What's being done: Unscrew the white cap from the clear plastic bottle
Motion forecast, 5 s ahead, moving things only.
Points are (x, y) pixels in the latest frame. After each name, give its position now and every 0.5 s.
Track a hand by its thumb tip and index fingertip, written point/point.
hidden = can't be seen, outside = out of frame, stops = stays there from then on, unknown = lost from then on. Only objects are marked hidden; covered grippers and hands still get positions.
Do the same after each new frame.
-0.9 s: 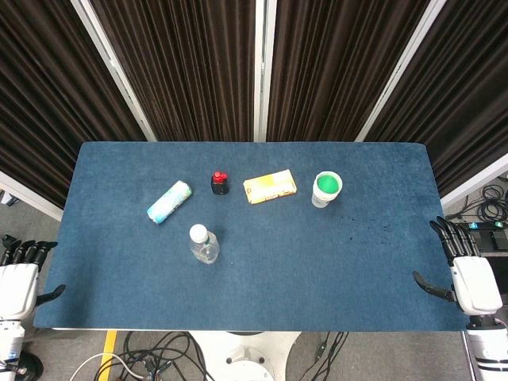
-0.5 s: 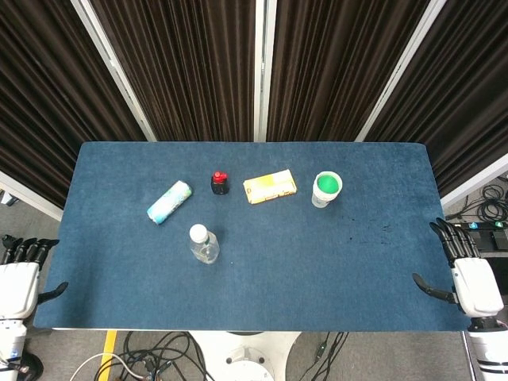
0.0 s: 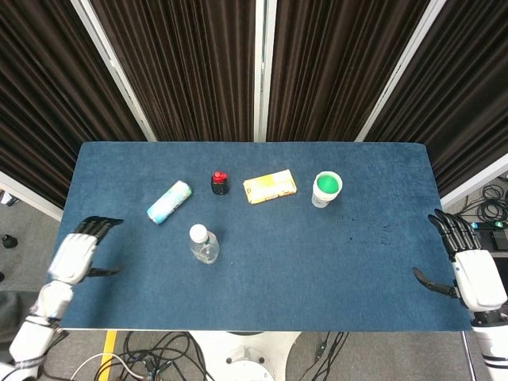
clear plastic bottle: (204, 245) (204, 245) (204, 245) (204, 245) (207, 247) (224, 244) (246, 246) (256, 248) stops
white bottle cap: (198, 233) (198, 233) (198, 233) (199, 231) (206, 233) (231, 229) (256, 232) (268, 235) (272, 238) stops
left robot hand: (120, 271)/(124, 221) (169, 268)/(176, 223) (204, 266)/(211, 224) (213, 263)/(217, 228) (218, 263)/(220, 236) (230, 260)/(229, 221) (251, 264)/(254, 224) (261, 266)/(264, 227) (263, 268)/(267, 228) stops
right robot hand: (413, 268)/(428, 215) (412, 269)/(426, 216) (412, 270)/(425, 216) (407, 269)/(418, 216) (377, 271)/(376, 212) (319, 262)/(303, 217) (294, 262)/(279, 218) (283, 265)/(268, 222) (280, 270)/(264, 227) (278, 271)/(260, 230) (283, 271)/(266, 228)

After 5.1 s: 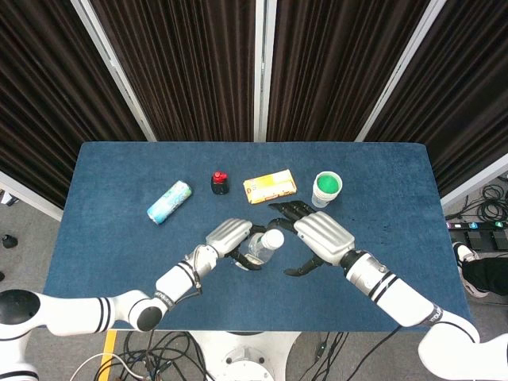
clear plastic bottle: (259, 250) (260, 252) (260, 252) (260, 252) (259, 252) (257, 251) (245, 246) (214, 230) (202, 223) (218, 228) (235, 234)
white bottle cap: (273, 239) (276, 240) (276, 240) (275, 241) (275, 240) (275, 236) (285, 230) (306, 233) (318, 238) (317, 246) (308, 254)
left robot hand: (261, 268)/(268, 229) (263, 269)/(268, 230) (263, 270)/(268, 231) (263, 271)/(269, 233) (263, 271)/(269, 232) (261, 270)/(266, 231) (250, 264)/(253, 227) (223, 246)/(222, 213) (207, 238)/(203, 198) (179, 239)/(170, 191) (131, 246)/(119, 195)
right robot hand: (284, 271)/(268, 228) (281, 278)/(263, 235) (278, 274)/(260, 233) (282, 254)/(265, 224) (280, 252)/(267, 227) (279, 247)/(268, 225) (288, 241)/(277, 221) (307, 244)/(298, 224) (319, 248)/(311, 228) (319, 256)/(311, 237) (316, 261)/(307, 236)

